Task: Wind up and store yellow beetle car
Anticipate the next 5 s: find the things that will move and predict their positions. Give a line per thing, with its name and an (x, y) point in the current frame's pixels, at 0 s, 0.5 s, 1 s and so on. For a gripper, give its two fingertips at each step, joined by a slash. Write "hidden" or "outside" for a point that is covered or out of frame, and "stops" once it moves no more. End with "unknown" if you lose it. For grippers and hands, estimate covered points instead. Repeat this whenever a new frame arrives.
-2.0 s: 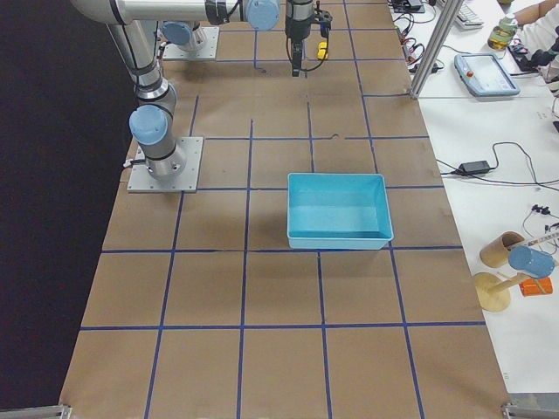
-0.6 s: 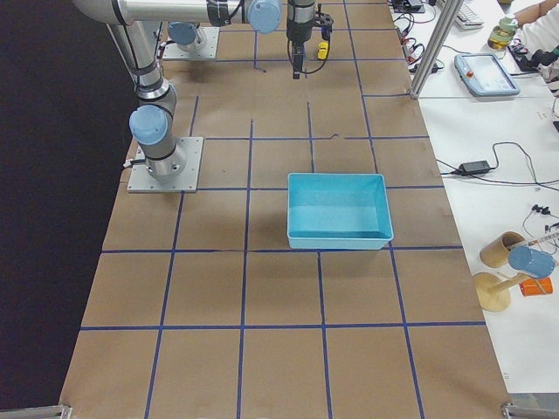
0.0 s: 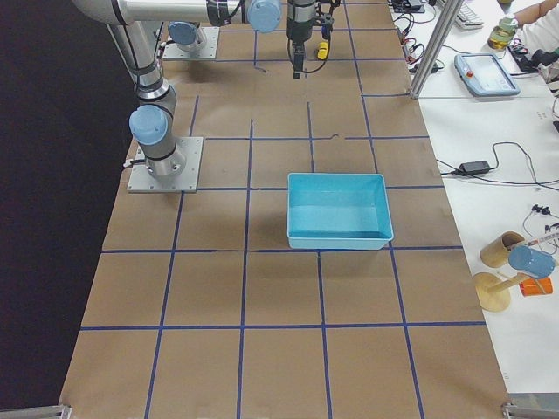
robot's left gripper: (328, 16)/(312, 18) (335, 35)/(318, 35) (333, 44)/(316, 45) (328, 46)/(313, 45) (325, 47)/(317, 47) stops

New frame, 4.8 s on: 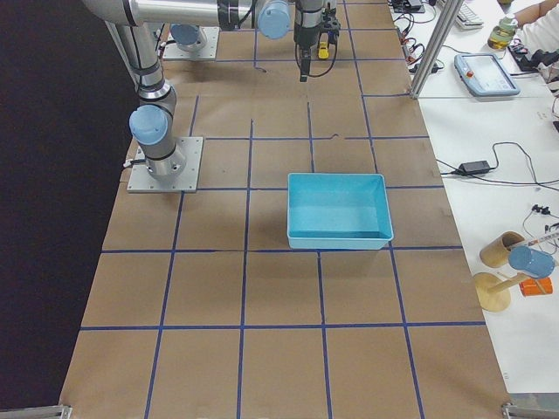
yellow beetle toy car: (323, 51) (323, 49) (322, 48) (322, 46) (322, 43) (321, 44) (321, 47) (322, 65) (323, 82) (324, 96) (324, 96)
robot's left gripper: (327, 47)/(318, 47) (327, 47)/(318, 47) (326, 45)/(318, 45) (326, 43)/(318, 43) (325, 41)/(317, 41) (324, 40)/(316, 39) (328, 35)/(314, 35) (324, 18)/(307, 21) outside outside outside
robot's right gripper: (302, 64)/(303, 81) (303, 63)/(304, 80) (304, 62)/(304, 80) (304, 62)/(304, 79) (304, 62)/(305, 79) (305, 62)/(306, 80) (306, 63)/(307, 80) (307, 63)/(308, 80) (308, 64)/(309, 81) (308, 63)/(310, 80) (296, 58)/(311, 71)

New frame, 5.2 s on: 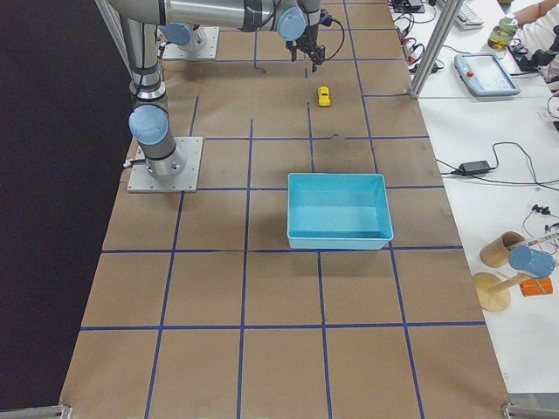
yellow beetle toy car: (324, 96) (324, 96) (324, 96) (324, 96) (324, 96) (324, 96) (332, 92) (336, 102) (339, 117) (339, 142) (340, 166)
robot's right gripper: (295, 61)/(313, 71) (304, 75)/(325, 79) (308, 83)/(329, 83) (311, 90)/(331, 89) (311, 93)/(331, 93) (314, 95)/(329, 94) (326, 90)/(336, 90) (336, 100)/(347, 101) (335, 114)/(346, 119) (338, 127)/(345, 135) (338, 160)/(341, 171)

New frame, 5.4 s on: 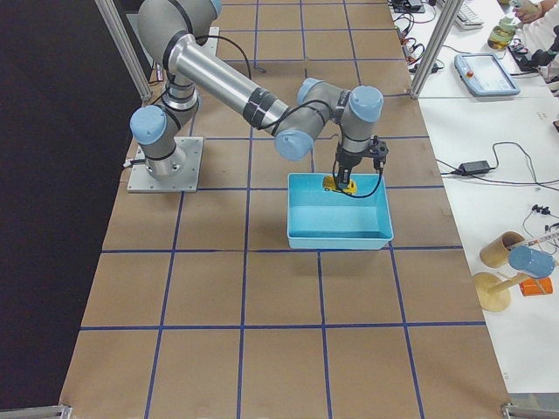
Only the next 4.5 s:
yellow beetle toy car: (340, 185) (331, 198) (322, 210) (319, 214) stops
robot's right gripper: (340, 179)/(339, 189) (333, 198)/(332, 208) (321, 207)/(321, 217) (321, 205)/(321, 221) (335, 181)/(335, 202) (336, 118)/(333, 138) (313, 70)/(310, 87) (306, 62)/(301, 79) stops

